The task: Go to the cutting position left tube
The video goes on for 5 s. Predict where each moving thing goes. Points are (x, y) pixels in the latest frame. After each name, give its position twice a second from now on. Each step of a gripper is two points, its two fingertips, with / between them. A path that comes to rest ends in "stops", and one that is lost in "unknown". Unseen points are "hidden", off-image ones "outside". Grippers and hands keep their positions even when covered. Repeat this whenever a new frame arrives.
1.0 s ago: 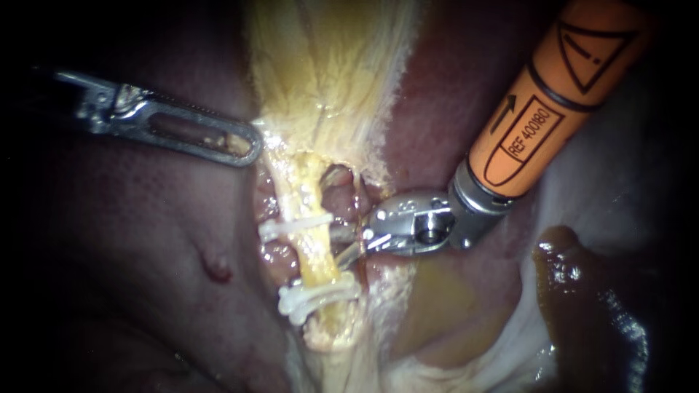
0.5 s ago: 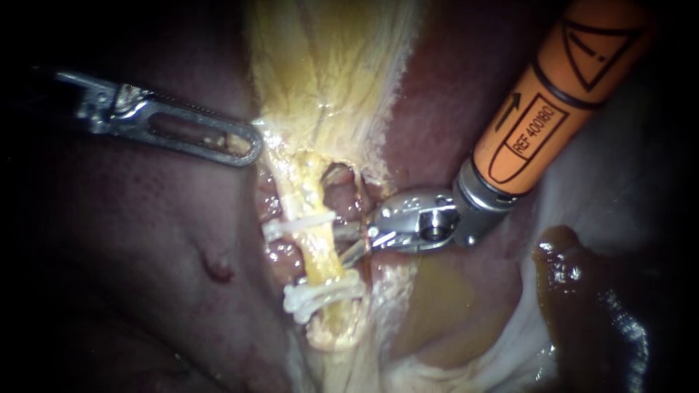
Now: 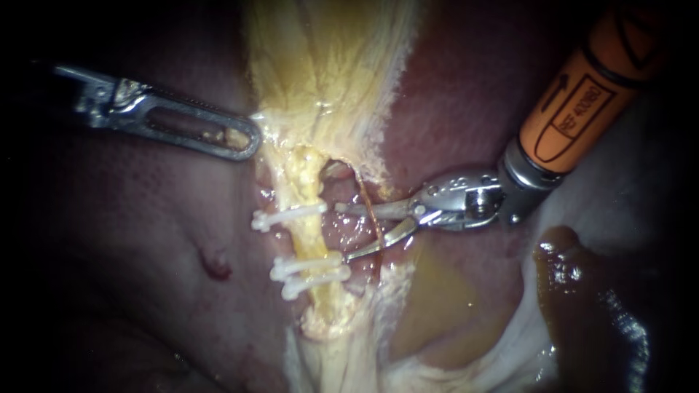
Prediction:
thin reddish vessel: (372, 221) (366, 223) (355, 226) stops
right gripper: (334, 207)/(342, 260) (363, 200)/(369, 249) (369, 199)/(382, 247) (365, 209)/(380, 260) (354, 216)/(369, 268) (344, 221)/(357, 273) (331, 214)/(342, 264) (307, 219)/(317, 269) (280, 226)/(289, 277) (252, 234)/(261, 285) (236, 233)/(246, 285)

